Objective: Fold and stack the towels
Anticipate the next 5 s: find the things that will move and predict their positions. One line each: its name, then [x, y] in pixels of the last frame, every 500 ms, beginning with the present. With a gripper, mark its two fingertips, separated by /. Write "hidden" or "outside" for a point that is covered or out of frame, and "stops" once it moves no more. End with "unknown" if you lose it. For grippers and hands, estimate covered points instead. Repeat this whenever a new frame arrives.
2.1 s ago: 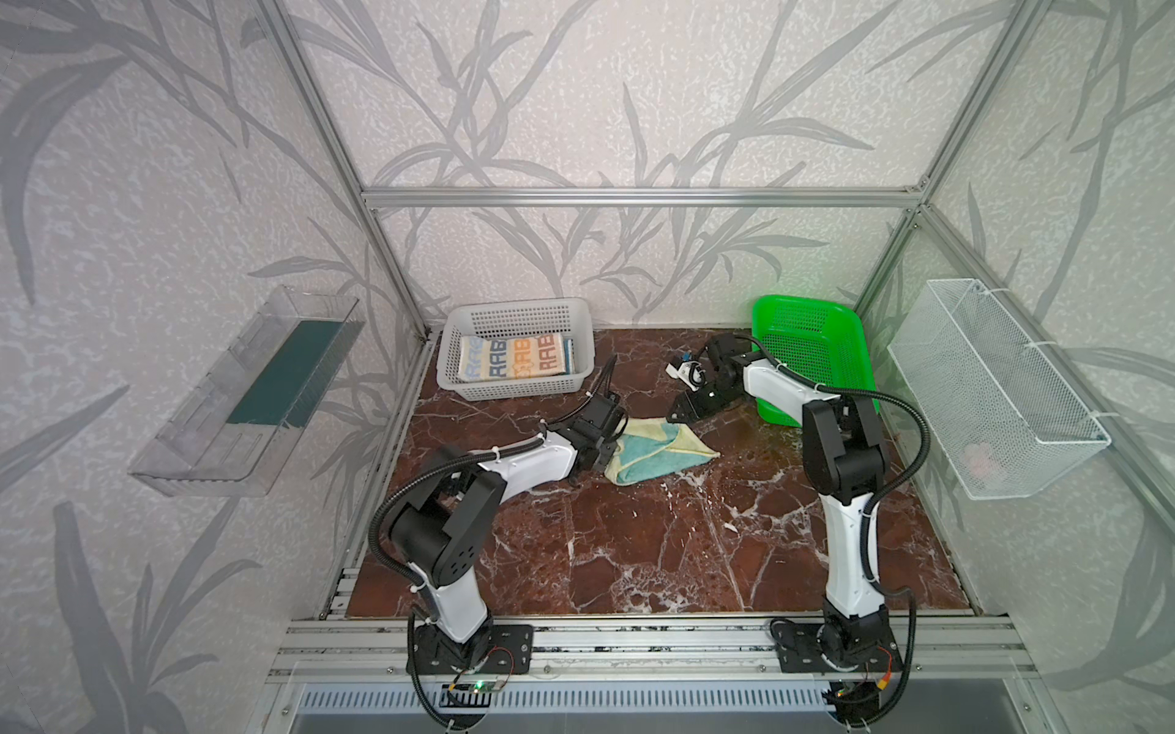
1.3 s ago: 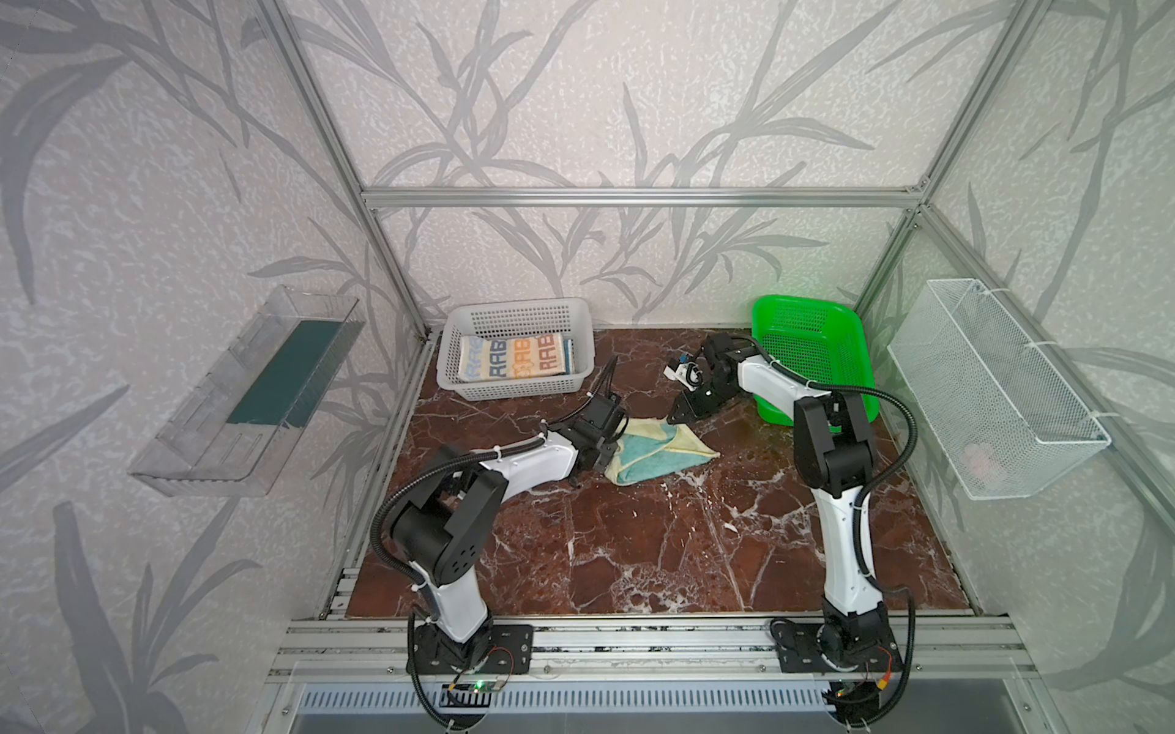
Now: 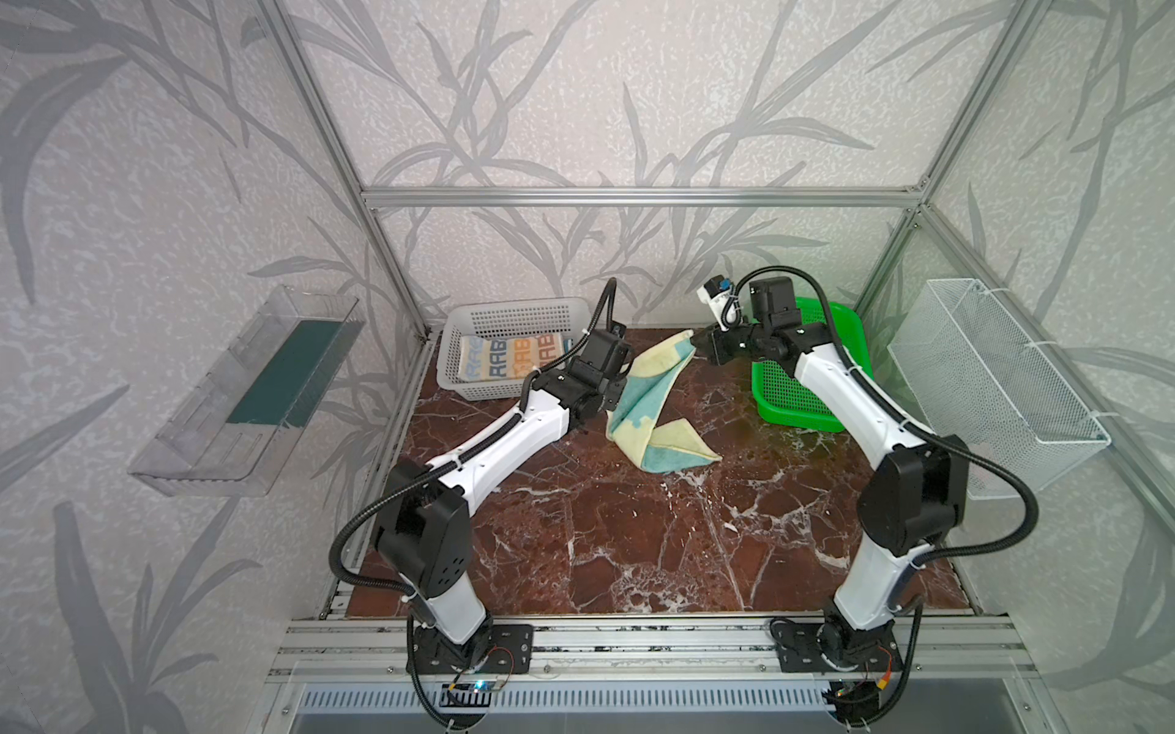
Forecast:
yellow towel with teal whale: [655, 407] [659, 347] [651, 386] [656, 425] [656, 435] [648, 427] [644, 435] [644, 451] [644, 458] [644, 462] [643, 467]
robot's left gripper: [598, 375]/[599, 376] [583, 320]/[584, 321] [570, 317]/[570, 318] [570, 360]/[571, 360] [592, 340]/[593, 340] [590, 331]/[591, 331] [587, 372]/[588, 373] [590, 402]/[591, 402] [588, 446]/[589, 446] [589, 447]/[590, 447] [584, 467]/[585, 468]
robot's right gripper: [691, 340]/[692, 340] [729, 297]/[730, 297] [756, 316]/[757, 315] [767, 354]/[768, 353] [735, 340]/[736, 340] [706, 343]/[707, 343] [699, 372]/[700, 372] [706, 410]/[706, 410] [702, 454]/[703, 454] [706, 461]/[706, 460] [698, 480]/[699, 480]

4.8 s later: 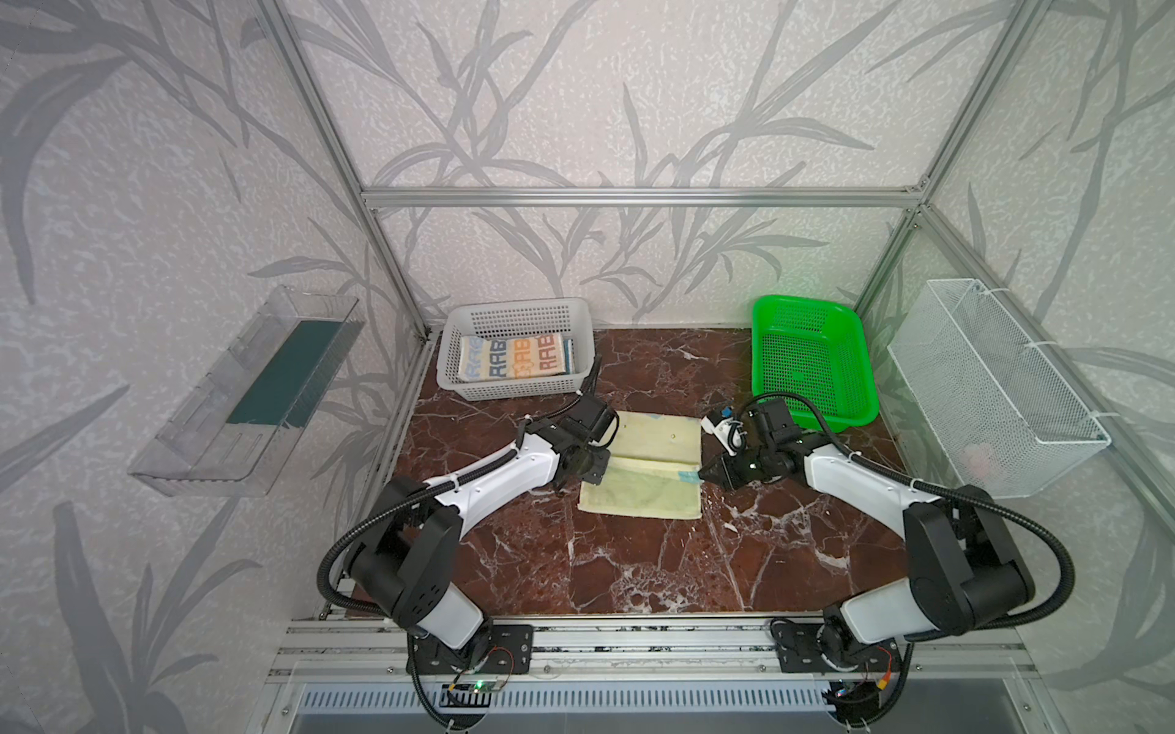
robot's left gripper: [586, 463]/[586, 463] [585, 468]/[585, 468] [571, 481]/[590, 488] [546, 466]/[573, 473] [569, 427]/[602, 438] [579, 403]/[607, 410] [582, 402]/[608, 412] [585, 400]/[611, 413] [589, 393]/[614, 408] [590, 395]/[613, 409] [587, 404]/[609, 418]
robot's right gripper: [700, 475]/[701, 475] [697, 486]/[697, 486] [692, 506]/[696, 504] [696, 495]/[708, 489] [688, 454]/[702, 449] [700, 426]/[714, 424] [696, 424]/[708, 421] [706, 424]/[707, 424] [701, 420]/[711, 416] [692, 427]/[702, 421] [700, 430]/[707, 426]

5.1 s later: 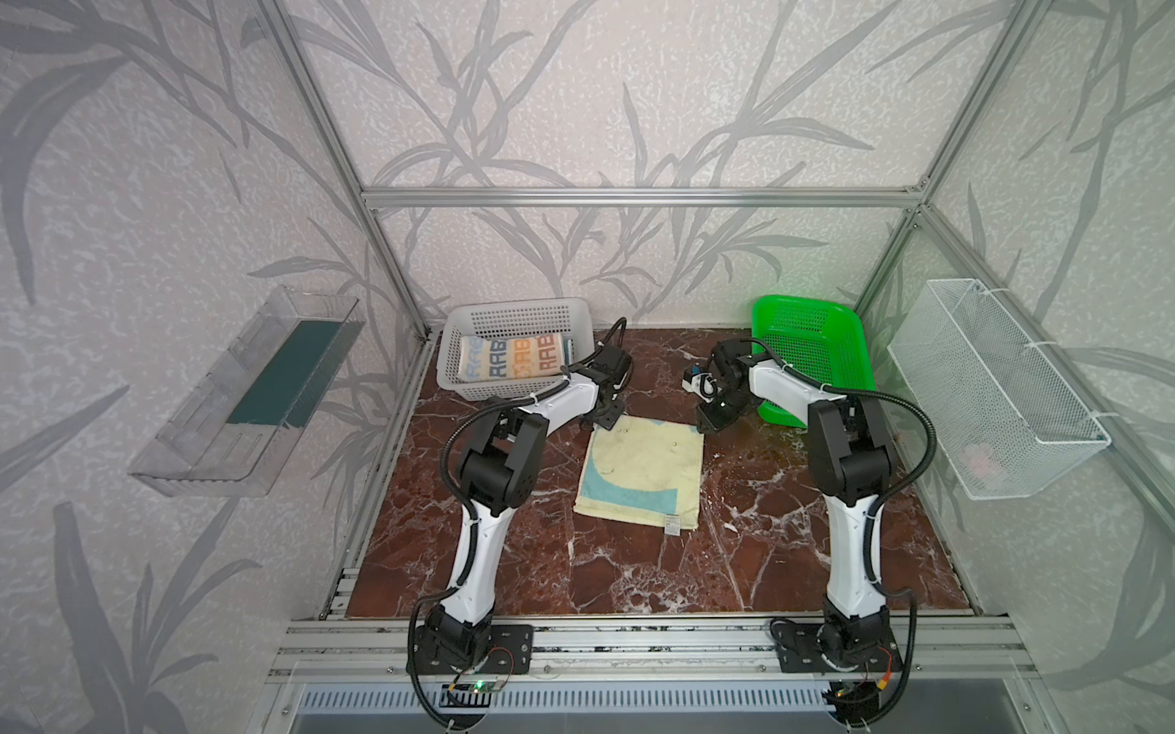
robot's left gripper: [587, 404]/[609, 418] [585, 406]/[608, 418] [585, 409]/[608, 419] [585, 409]/[608, 419] [585, 409]/[608, 420] [584, 413]/[607, 423] [586, 426]/[608, 434] [576, 435]/[597, 438] [589, 429]/[605, 431] stops

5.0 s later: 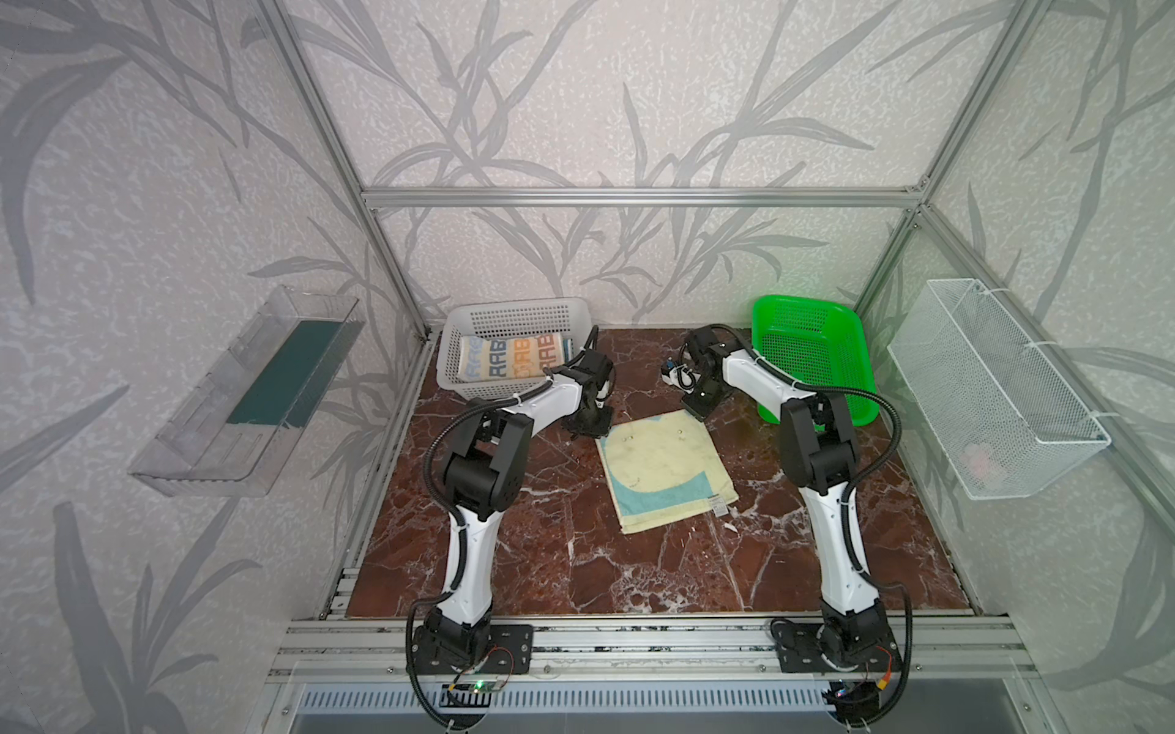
yellow towel with teal whale: [663, 470] [659, 472] [643, 472] [630, 468] [630, 468] [632, 474] [634, 480] stops
robot's left gripper: [594, 433]/[601, 434] [597, 434]/[598, 434] [580, 426]/[580, 427] [567, 417]/[568, 417] [567, 430]/[568, 431] [572, 441]/[573, 442] [575, 455]/[575, 455] [576, 476]/[577, 476] [573, 487]/[574, 487] [575, 501]/[576, 502] [561, 493]/[588, 501]
robot's right gripper: [694, 413]/[695, 412] [695, 414]/[695, 414] [685, 415]/[686, 415] [675, 416]/[676, 415] [677, 410]/[677, 409] [688, 430]/[688, 429] [693, 450]/[693, 449] [700, 473]/[701, 472] [699, 488]/[699, 487] [698, 501]/[699, 498] [701, 502]/[710, 482]

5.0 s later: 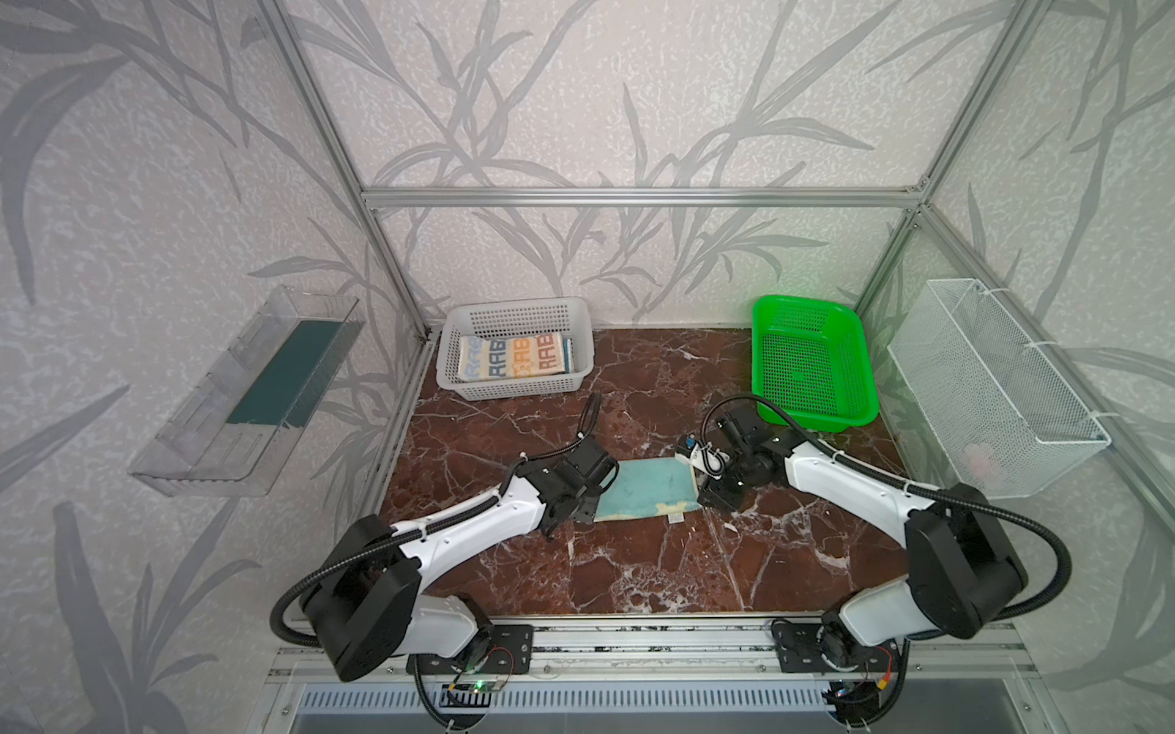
yellow towel with teal whale: [639, 488] [639, 488] [639, 488] [639, 488] [638, 488] [635, 488] [636, 479] [639, 436] [633, 392] [603, 363] [582, 344]
robot's left gripper: [561, 493]/[588, 501] [571, 481]/[601, 488] [562, 488]/[597, 490] [564, 497]/[601, 491] [586, 497]/[611, 490] [600, 494]/[609, 491] [598, 489]/[600, 488] [604, 422]/[605, 422] [605, 362]/[606, 362] [579, 345]/[579, 345] [550, 326]/[551, 326]
robot's right gripper: [701, 502]/[710, 482] [684, 481]/[695, 471] [656, 500]/[668, 490] [631, 501]/[644, 491] [629, 495]/[643, 486] [627, 493]/[641, 485] [626, 492]/[641, 483] [670, 460]/[689, 450] [680, 477]/[698, 466] [676, 480]/[694, 468] [672, 487]/[689, 475]

